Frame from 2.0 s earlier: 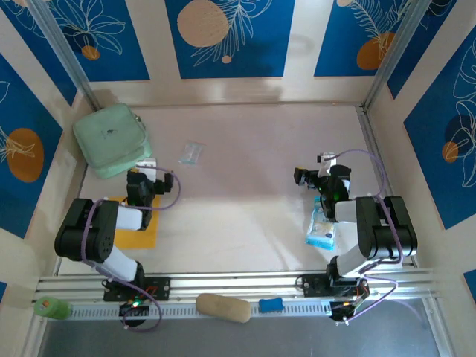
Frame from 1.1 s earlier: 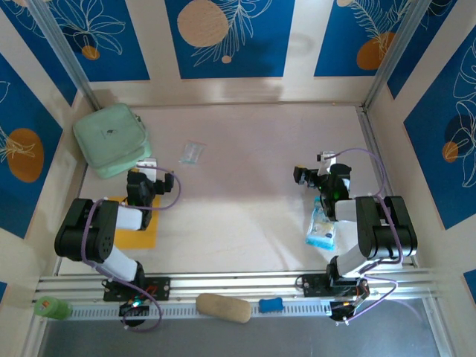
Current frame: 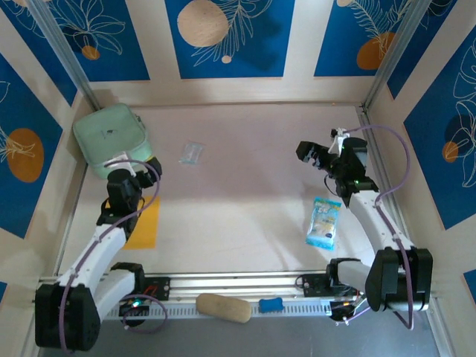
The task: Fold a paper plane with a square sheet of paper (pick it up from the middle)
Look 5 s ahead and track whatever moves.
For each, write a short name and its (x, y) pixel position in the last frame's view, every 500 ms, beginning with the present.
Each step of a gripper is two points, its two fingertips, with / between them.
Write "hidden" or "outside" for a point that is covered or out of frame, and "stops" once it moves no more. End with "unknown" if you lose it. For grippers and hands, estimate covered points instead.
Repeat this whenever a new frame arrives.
orange square paper sheet: (130, 222) (130, 222) (153, 223) (176, 223) (199, 223) (201, 223) (214, 220) (223, 222) stops
robot's left gripper: (126, 169)/(151, 159) (139, 210)/(160, 196) (147, 217)/(167, 201) (199, 218)/(216, 201) (196, 201)/(215, 188) (195, 216)/(215, 208) (210, 214)/(225, 201) (210, 211)/(229, 202) (210, 210)/(232, 210) (209, 216)/(233, 215) (212, 220)/(236, 219)
robot's right gripper: (302, 146)/(323, 152) (268, 183)/(285, 189) (269, 188)/(287, 195) (268, 194)/(286, 202) (268, 200)/(286, 207) (258, 204)/(277, 211) (259, 203)/(279, 212) (263, 202)/(283, 211) stops

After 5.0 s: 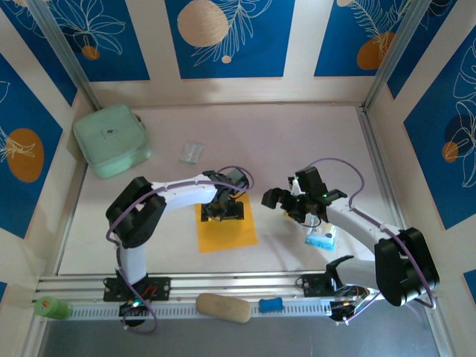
orange square paper sheet: (225, 222) (225, 222) (225, 222) (225, 222) (237, 217) (250, 211) (249, 212) stops
robot's left gripper: (212, 220)/(236, 219) (212, 220)/(236, 219) (213, 220)/(236, 219) (215, 219)/(232, 220) (229, 219)/(235, 219) (250, 203)/(253, 201) (253, 204)/(256, 202) (240, 210)/(243, 207) (242, 207)/(249, 202) (233, 205)/(244, 203) (231, 206)/(240, 206)
robot's right gripper: (265, 203)/(285, 212) (266, 201)/(286, 211) (267, 202)/(287, 212) (267, 203)/(287, 212) (271, 200)/(291, 211) (282, 194)/(300, 206) (282, 194)/(298, 207) (274, 196)/(290, 208) (268, 202)/(283, 212) stops

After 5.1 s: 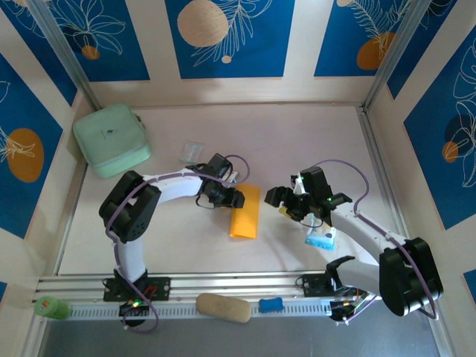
robot's left gripper: (231, 205)/(241, 206) (230, 205)/(241, 206) (230, 205)/(241, 207) (230, 205)/(241, 207) (230, 205)/(242, 207) (230, 205)/(242, 207) (230, 205)/(242, 207) (230, 205)/(242, 207) (230, 205)/(243, 207) (232, 185)/(239, 184) (243, 193)/(243, 193)
robot's right gripper: (266, 200)/(280, 209) (263, 202)/(277, 210) (262, 202)/(276, 210) (263, 203)/(276, 212) (263, 203)/(277, 212) (265, 202)/(277, 210) (264, 207)/(267, 209) (254, 212)/(254, 212) (255, 214)/(255, 214) (252, 209)/(252, 209) (253, 209)/(253, 209)

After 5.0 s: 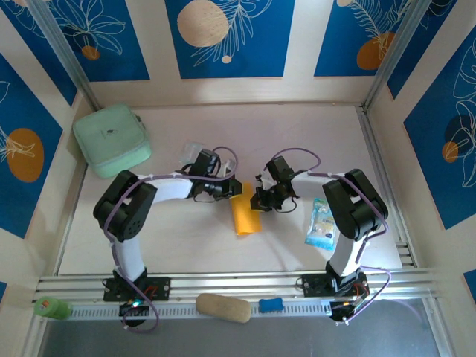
robot's left gripper: (243, 192)/(243, 192) (233, 202)/(233, 202) (234, 194)/(234, 194) (232, 194)/(232, 194) (231, 187)/(231, 187) (227, 186)/(227, 186) (218, 177)/(218, 177) (238, 201)/(238, 201) (234, 210)/(234, 210) (235, 209)/(235, 209) (236, 218)/(236, 218)

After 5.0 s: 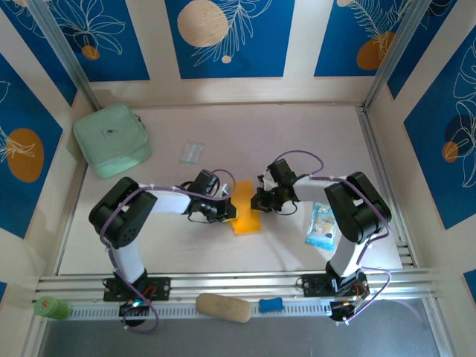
robot's left gripper: (236, 218)/(236, 218) (239, 216)/(239, 216) (237, 223)/(237, 223) (237, 219)/(237, 219) (234, 227)/(234, 227) (236, 226)/(236, 226) (235, 234)/(235, 234) (230, 237)/(230, 237) (237, 202)/(237, 202) (236, 204)/(236, 204) (235, 184)/(236, 183)

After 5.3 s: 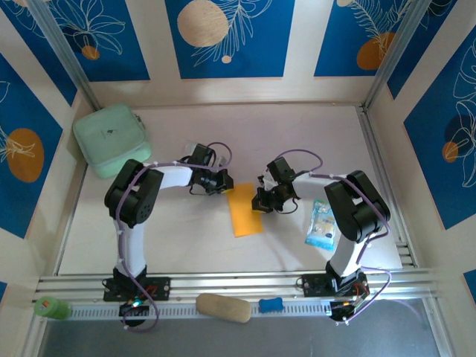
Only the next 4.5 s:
robot's right gripper: (254, 209)/(254, 209) (257, 208)/(261, 209) (253, 221)/(262, 224) (257, 225)/(266, 229) (254, 225)/(261, 228) (250, 219)/(258, 223) (247, 210)/(255, 214) (248, 207)/(255, 211) (249, 209)/(254, 212) (251, 210)/(253, 211)

